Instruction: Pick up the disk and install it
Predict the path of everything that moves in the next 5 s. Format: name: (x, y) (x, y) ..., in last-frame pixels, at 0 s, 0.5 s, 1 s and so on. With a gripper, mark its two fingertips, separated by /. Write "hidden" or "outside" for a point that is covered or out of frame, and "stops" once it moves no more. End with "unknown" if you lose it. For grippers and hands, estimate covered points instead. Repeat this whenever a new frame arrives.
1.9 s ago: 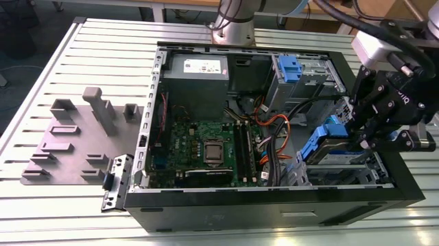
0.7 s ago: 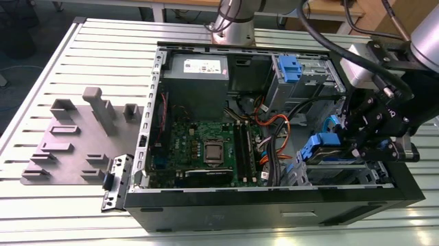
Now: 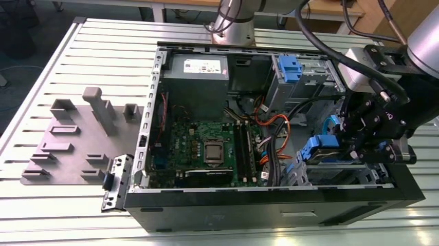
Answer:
black robot gripper: (333, 135)/(339, 154) (332, 134)/(340, 157) (331, 134)/(341, 159) (331, 134)/(341, 159) (331, 134)/(340, 159) (331, 135)/(340, 159) (332, 132)/(342, 156) (334, 130)/(346, 153) (335, 130)/(347, 150) (335, 129)/(347, 148) (335, 126)/(345, 144)

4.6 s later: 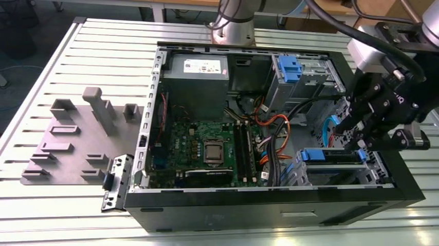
black robot gripper: (335, 129)/(346, 148) (334, 125)/(345, 144) (334, 122)/(343, 140) (333, 120)/(342, 138) (332, 121)/(340, 138) (333, 124)/(339, 136) (333, 128)/(337, 135) (334, 130)/(337, 135) (335, 132)/(338, 137) stops

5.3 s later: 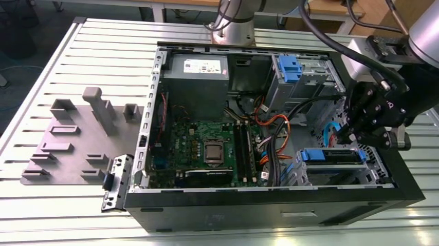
black robot gripper: (336, 135)/(340, 141) (335, 137)/(338, 143) (335, 139)/(338, 145) (334, 140)/(337, 146) (334, 141)/(336, 147) (333, 142)/(336, 148) (332, 143)/(335, 149) (332, 144)/(335, 150) stops

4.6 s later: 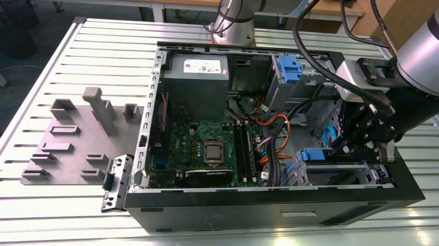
black robot gripper: (331, 146)/(333, 152) (330, 145)/(334, 153) (330, 144)/(334, 153) (329, 143)/(335, 154) (332, 140)/(338, 153) (335, 138)/(341, 151) (338, 137)/(343, 151) stops

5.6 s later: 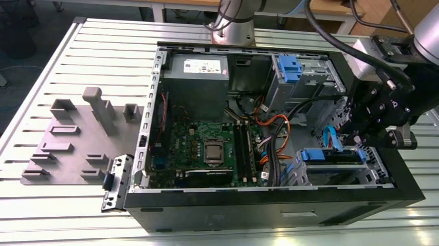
black robot gripper: (340, 130)/(345, 143) (338, 125)/(343, 137) (339, 123)/(345, 135) (346, 122)/(351, 134) (350, 122)/(355, 134) (352, 124)/(357, 135) (352, 126)/(357, 135) (352, 128)/(355, 135) (351, 130)/(354, 136) (350, 131)/(353, 137) (349, 133)/(352, 138)

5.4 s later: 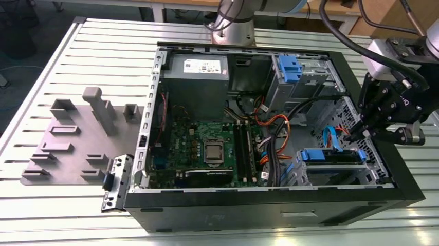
black robot gripper: (348, 135)/(350, 139) (350, 139)/(353, 144) (351, 142)/(354, 148) (351, 144)/(354, 150) (351, 145)/(353, 151) (350, 146)/(353, 152) (350, 147)/(352, 152) (349, 148)/(352, 153) (349, 148)/(352, 153) (347, 147)/(350, 152) (344, 146)/(348, 151)

